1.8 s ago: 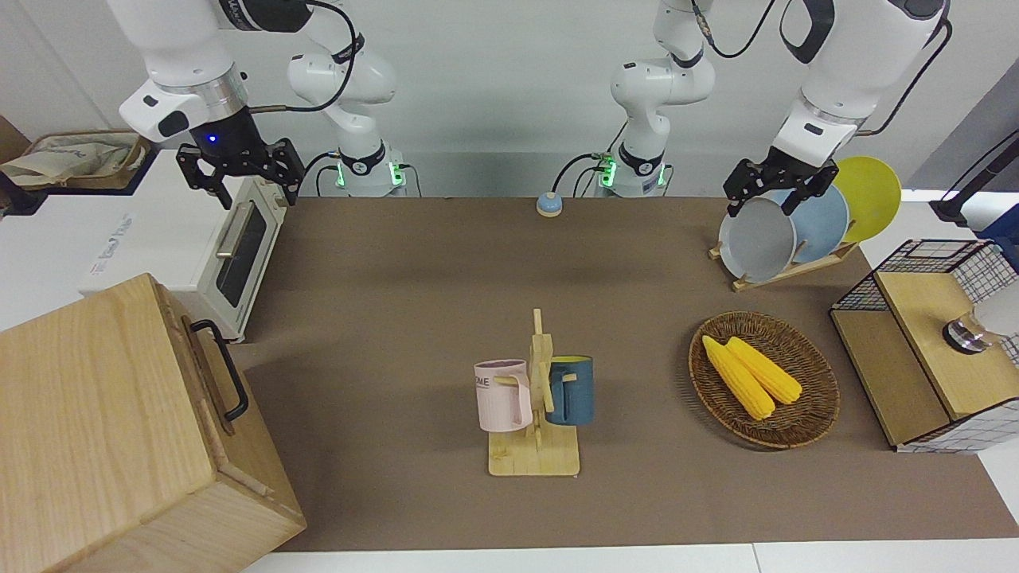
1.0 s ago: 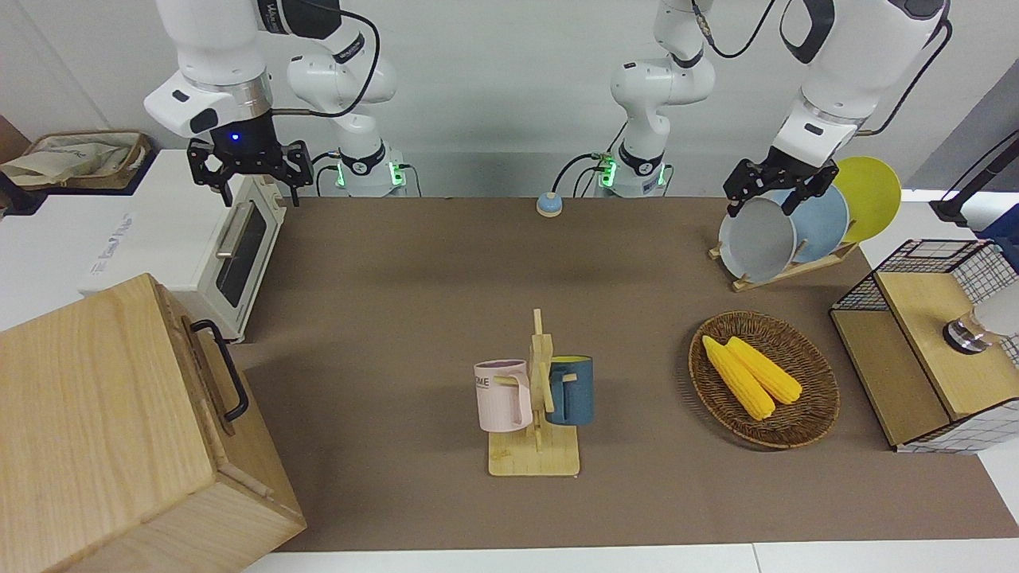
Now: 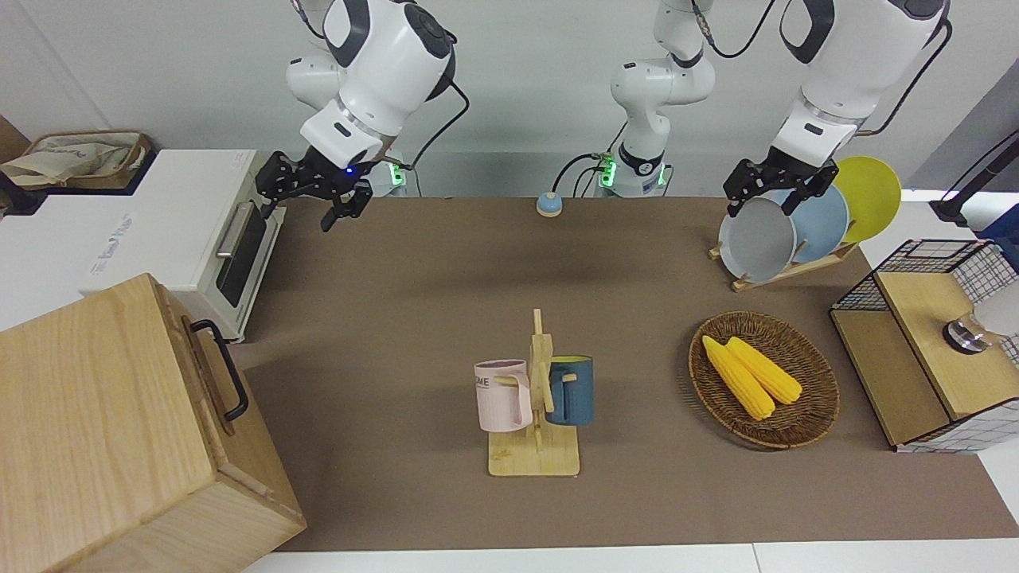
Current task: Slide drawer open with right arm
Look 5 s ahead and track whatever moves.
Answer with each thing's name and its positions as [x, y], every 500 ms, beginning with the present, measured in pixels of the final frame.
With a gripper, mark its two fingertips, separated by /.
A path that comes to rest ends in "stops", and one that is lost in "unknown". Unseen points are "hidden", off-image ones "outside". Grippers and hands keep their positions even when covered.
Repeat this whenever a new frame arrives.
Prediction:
robot's right gripper: [265, 214]/[320, 227] [287, 227]/[334, 243] [309, 244]/[338, 266] [304, 254]/[325, 278] [302, 260]/[324, 284] [283, 263]/[306, 288] [267, 272]/[290, 298] [246, 288]/[272, 315] [220, 304]/[250, 329] [204, 314]/[235, 339] [198, 320]/[226, 340]

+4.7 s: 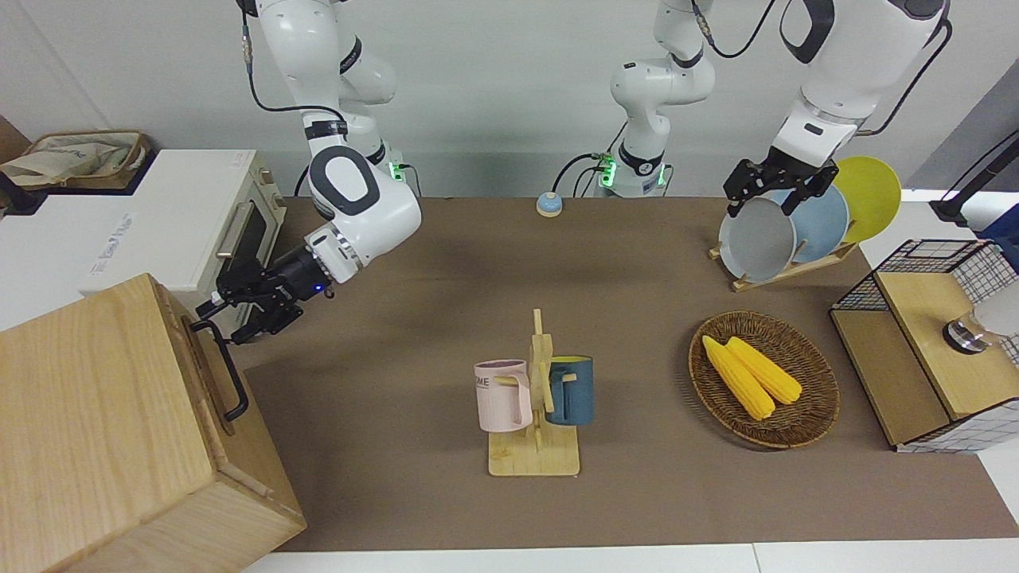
wooden drawer with black handle: [115, 422] [115, 422] [115, 422] [115, 422] [117, 421] [124, 418] [140, 412] [168, 400] [195, 390] [219, 380] [243, 370]
small green packet: hidden hidden hidden hidden hidden hidden [180, 384] [197, 376] [224, 365] [249, 355] [275, 345]
robot's right gripper: [201, 316]/[233, 340] [198, 326]/[217, 340] [201, 330]/[215, 341] [205, 339]/[215, 346] [206, 343]/[213, 348] [211, 341]/[217, 346] [229, 333]/[236, 338] [260, 320]/[266, 325] [296, 308]/[301, 313] [321, 299]/[325, 304] [343, 290]/[347, 295]

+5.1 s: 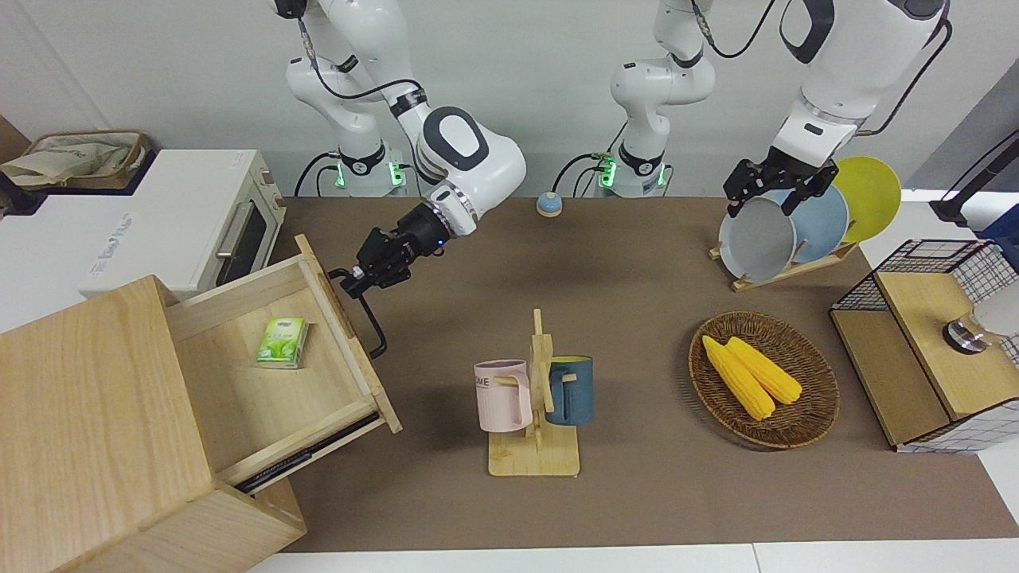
wooden drawer with black handle: [250, 368] [265, 362] [282, 356] stops
small green packet: [282, 342] [297, 335] [314, 327] stops
robot's right gripper: [345, 290]/[350, 294] [359, 284]/[363, 288] [378, 275]/[382, 280] [384, 271]/[387, 276] [386, 271]/[390, 277] [393, 247]/[408, 272] [393, 253]/[413, 278] [387, 248]/[418, 269] [377, 230]/[415, 249] [373, 217]/[417, 232] [357, 199]/[409, 207]

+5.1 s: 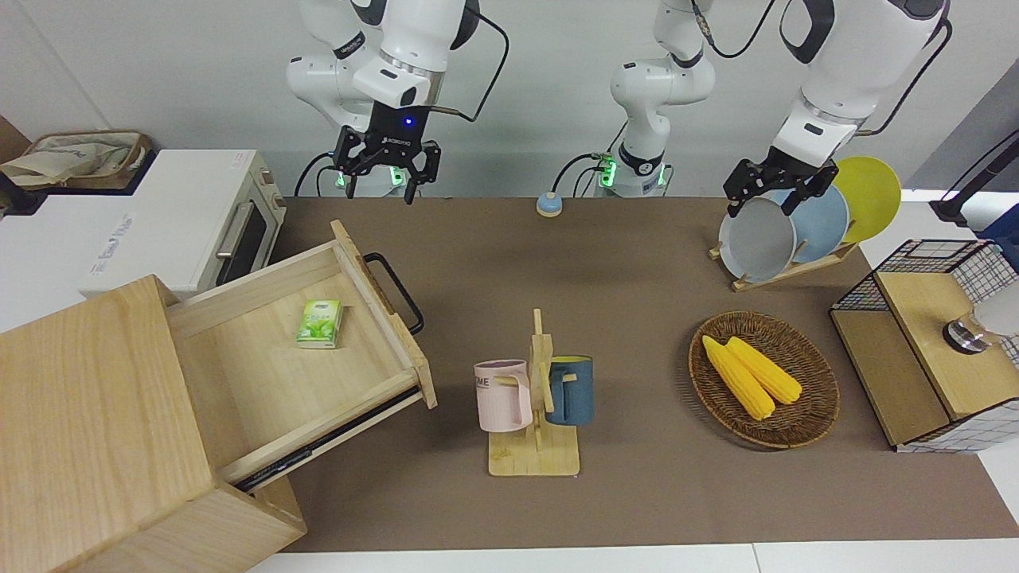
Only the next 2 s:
robot's right gripper: [352, 197]/[405, 203] [323, 203]/[380, 201] [289, 208]/[346, 205] [280, 215]/[337, 211] [284, 218]/[339, 214]

